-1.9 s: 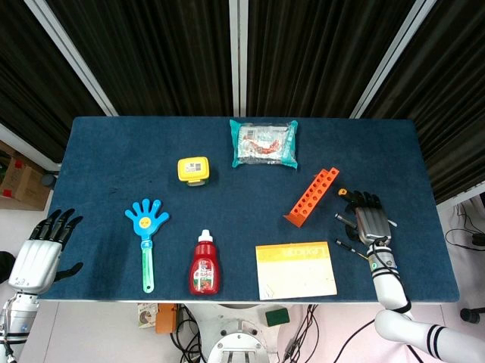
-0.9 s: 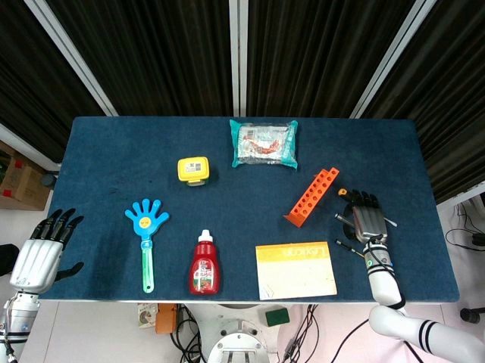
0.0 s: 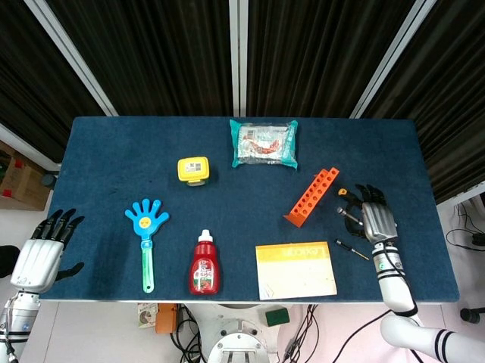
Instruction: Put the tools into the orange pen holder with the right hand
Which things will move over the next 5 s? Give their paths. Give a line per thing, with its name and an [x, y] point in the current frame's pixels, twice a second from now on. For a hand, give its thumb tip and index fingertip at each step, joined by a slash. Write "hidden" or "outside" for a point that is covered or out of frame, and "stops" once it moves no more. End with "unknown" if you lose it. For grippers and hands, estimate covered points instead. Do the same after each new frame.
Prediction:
silver-capped screwdriver: [354, 220] [355, 199] [344, 188] [328, 192] [324, 191] [321, 194] [314, 200] stops
right robot hand: [346, 218]/[348, 211] [358, 197]/[362, 187] [350, 185]/[354, 175] [333, 189]/[336, 178] [330, 188]/[333, 177] [325, 191]/[327, 180] [318, 199]/[319, 188] [315, 201]/[316, 190] stops

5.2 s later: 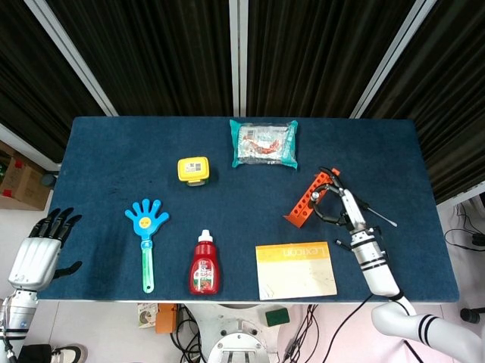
orange and black screwdriver: [364, 206] [364, 206] [364, 206] [364, 206] [364, 206] [364, 206] [364, 208] [364, 202] [366, 182] [364, 166] [346, 170]
right robot hand: [313, 202]/[314, 191] [317, 209]/[320, 175] [359, 196]/[368, 163] [377, 209]/[383, 188] [357, 206]/[361, 184] [346, 207]/[350, 189] [346, 203]/[349, 194] [352, 198]/[355, 188] [366, 182]/[370, 168] [369, 168]/[373, 153] [351, 171]/[354, 156]

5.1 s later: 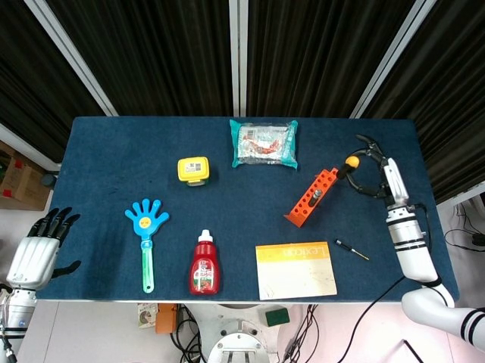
orange and black screwdriver: [343, 171] [344, 168] [339, 169] [336, 177] [329, 184] stops
right robot hand: [347, 172]/[350, 157] [349, 169]/[352, 153] [343, 170]/[346, 154] [341, 177]/[352, 149] [338, 186]/[361, 137] [351, 193]/[379, 141] [365, 228]/[369, 194] [353, 249]/[349, 225] [337, 250]/[335, 232] [338, 250]/[337, 236] [339, 249]/[338, 239]

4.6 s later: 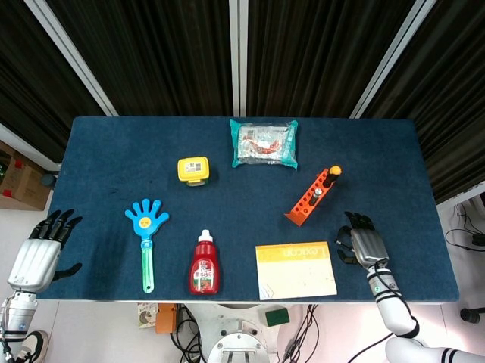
small black screwdriver: [352, 250] [351, 250] [355, 245] [365, 227] [373, 197] [361, 170] [347, 165] [343, 166] [339, 168] [336, 170] [336, 171]
right robot hand: [339, 250]/[338, 237] [339, 249]/[338, 240] [344, 243]/[344, 235] [359, 224]/[361, 217] [371, 195]/[375, 187] [364, 169]/[368, 161] [349, 166]/[353, 157] [346, 165]/[349, 156] [343, 170]/[358, 145] [346, 179]/[372, 139] [370, 196]/[400, 149]

